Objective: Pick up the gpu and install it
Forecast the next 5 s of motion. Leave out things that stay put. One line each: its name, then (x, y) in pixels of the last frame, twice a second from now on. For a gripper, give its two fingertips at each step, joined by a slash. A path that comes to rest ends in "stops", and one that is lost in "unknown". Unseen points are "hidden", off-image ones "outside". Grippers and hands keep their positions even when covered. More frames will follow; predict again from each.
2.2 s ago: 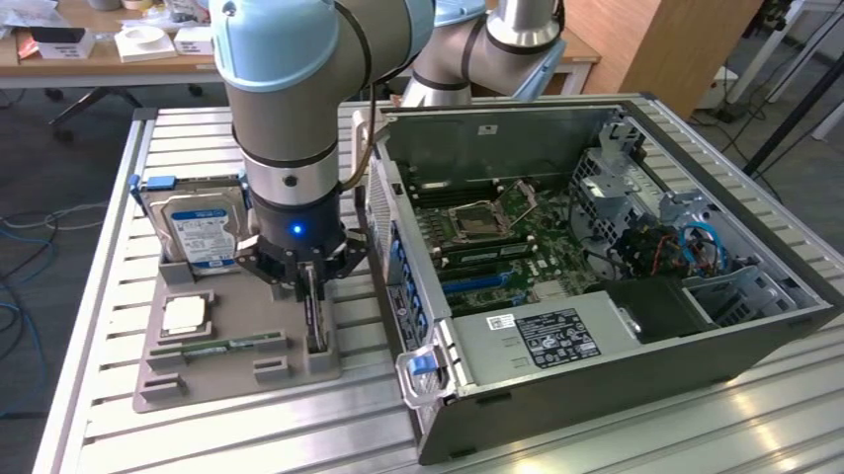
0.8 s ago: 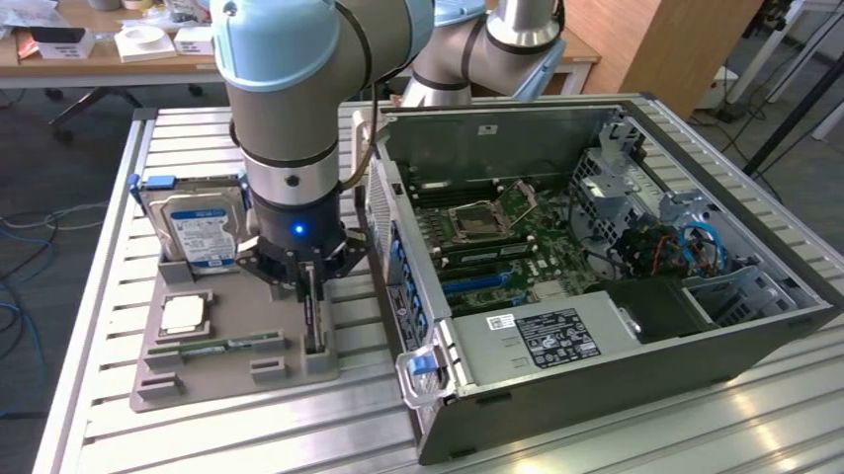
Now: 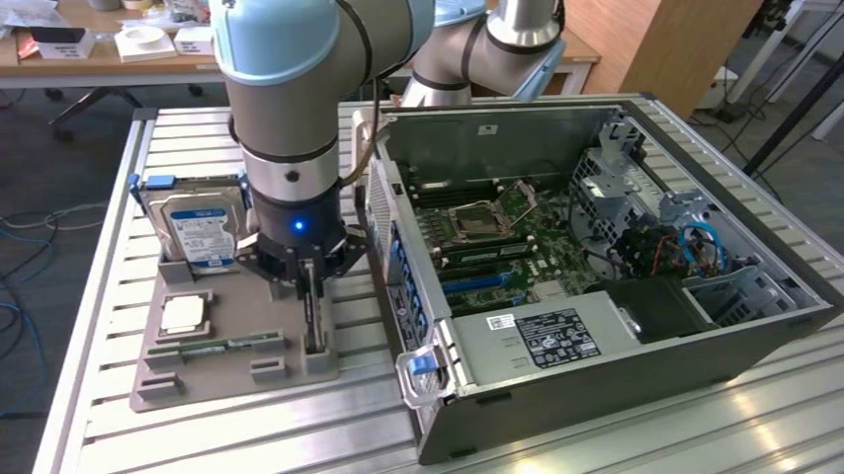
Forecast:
graphics card with black fan: (313, 303) (311, 294) (309, 282) (307, 268) (305, 252) (303, 235) (301, 219) (300, 202) (298, 185) (296, 165) (294, 151)
gripper: (319, 290)/(304, 292) (318, 282)/(303, 284) (317, 270)/(301, 271) (315, 257)/(299, 258) (314, 243)/(297, 244) (312, 228)/(295, 229) (311, 211)/(293, 213) (309, 194)/(290, 195) (307, 177)/(288, 178) (306, 161)/(286, 162) (305, 149)/(284, 149)

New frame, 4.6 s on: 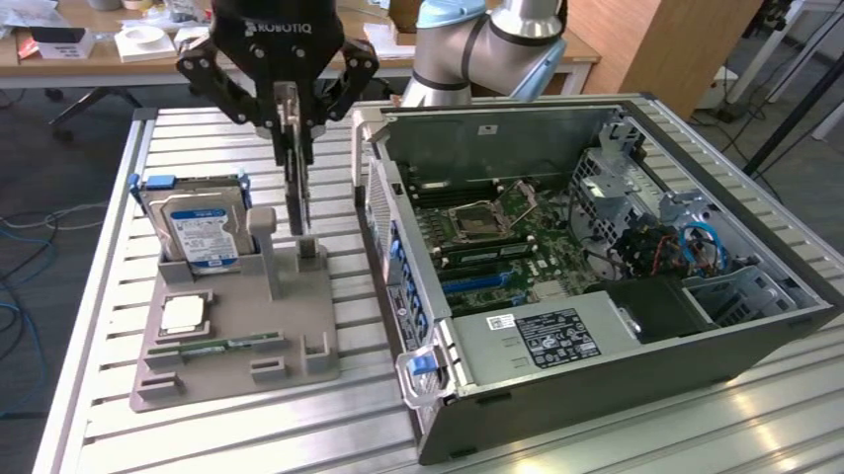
graphics card with black fan: (295, 161) (294, 148) (295, 144) (299, 144) (328, 141) (357, 139) (385, 137) (411, 135) (436, 134) (461, 132) (481, 130)
gripper: (306, 158)/(285, 159) (304, 146)/(283, 147) (304, 143)/(283, 144) (312, 142)/(291, 143) (338, 140)/(318, 141) (365, 138)/(346, 139) (391, 137)/(372, 137) (416, 135)/(397, 136) (440, 133)/(422, 134) (463, 132)/(446, 132) (486, 130)/(470, 131)

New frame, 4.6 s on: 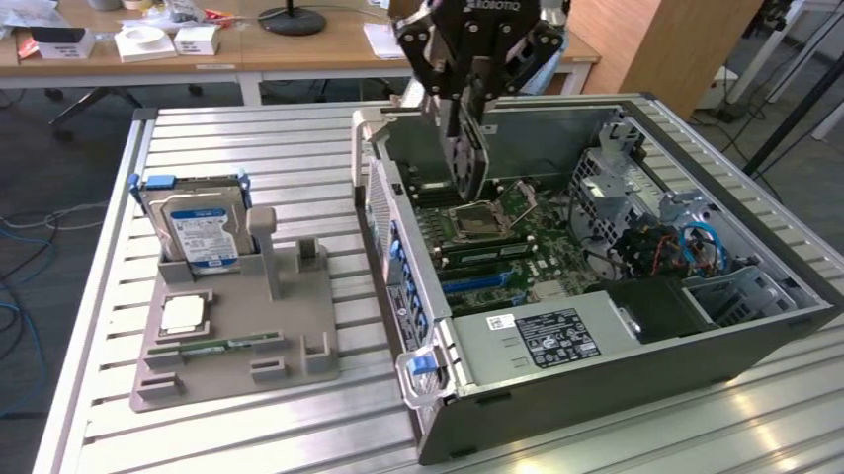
graphics card with black fan: (466, 132) (485, 130) (504, 129) (524, 127) (543, 126) (557, 124) (566, 123) stops
gripper: (468, 131)/(451, 132) (491, 130)/(474, 130) (513, 128)/(497, 129) (534, 127)/(518, 127) (554, 126)/(539, 126) (573, 124)/(558, 125) stops

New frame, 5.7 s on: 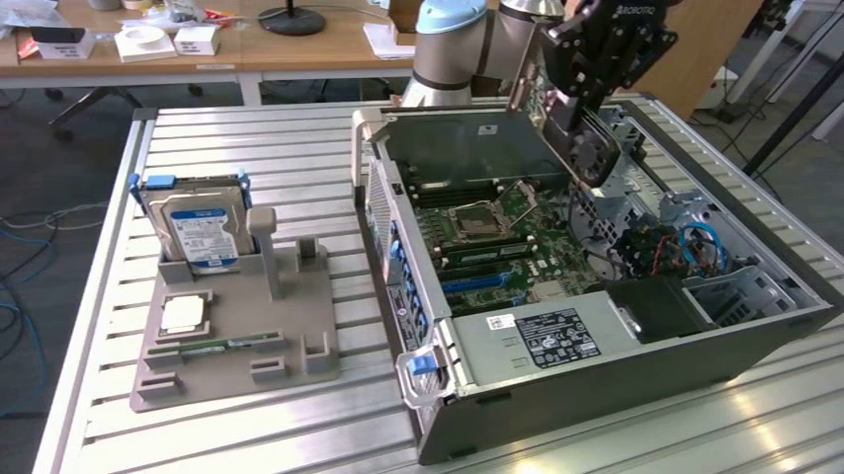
graphics card with black fan: (570, 122) (568, 122) (566, 123) (564, 124) (562, 124) (558, 125) (556, 126) (553, 128) (551, 129) stops

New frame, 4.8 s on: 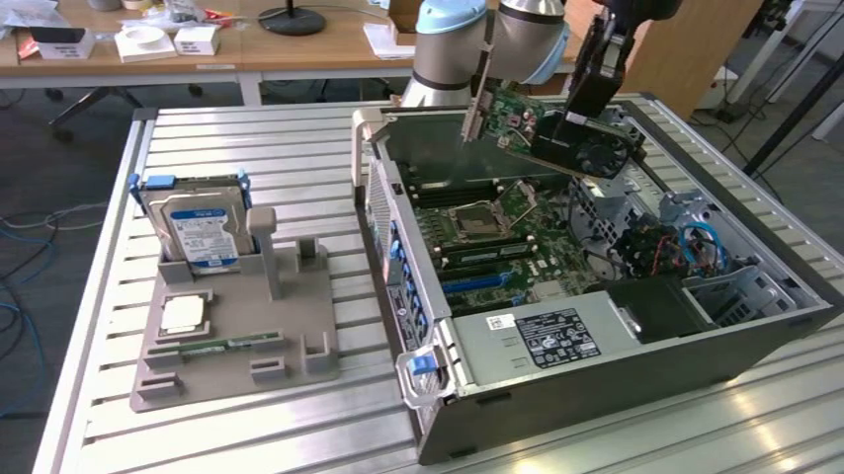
graphics card with black fan: (547, 132) (545, 134) (544, 138) (542, 141) (541, 144) (539, 147) (538, 150) (538, 152) (538, 153) (534, 159) (531, 165)
gripper: (564, 131)/(563, 139) (563, 133)/(563, 141) (562, 134)/(563, 144) (560, 136)/(563, 146) (559, 139)/(563, 148) (558, 141)/(564, 151) (556, 143)/(564, 153) (556, 144)/(564, 154) (555, 144)/(564, 154) (553, 148)/(561, 158) (548, 156)/(556, 165)

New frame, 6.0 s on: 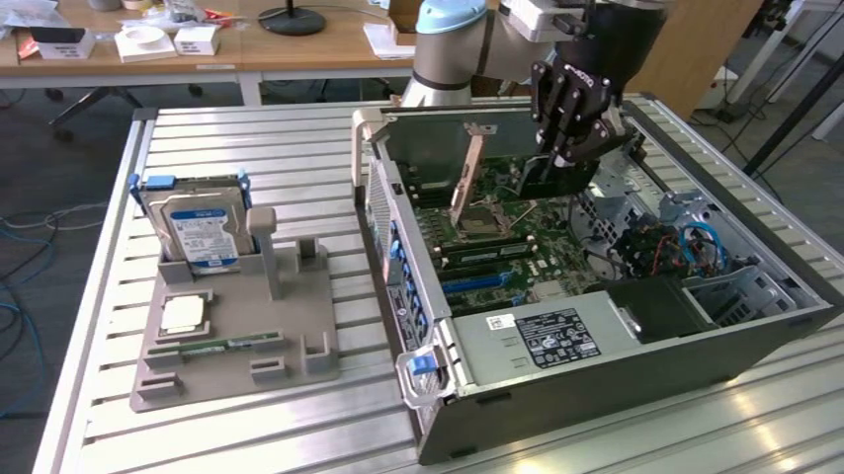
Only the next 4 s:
graphics card with black fan: (524, 176) (522, 181) (521, 183) (518, 189) (514, 194) (511, 200) (507, 205) (504, 212) (501, 217)
gripper: (540, 169)/(548, 179) (540, 171)/(547, 181) (538, 174)/(546, 184) (536, 180)/(543, 190) (533, 187)/(540, 196) (531, 193)/(538, 203) (528, 199)/(535, 209) (525, 204)/(532, 214) (523, 210)/(530, 220)

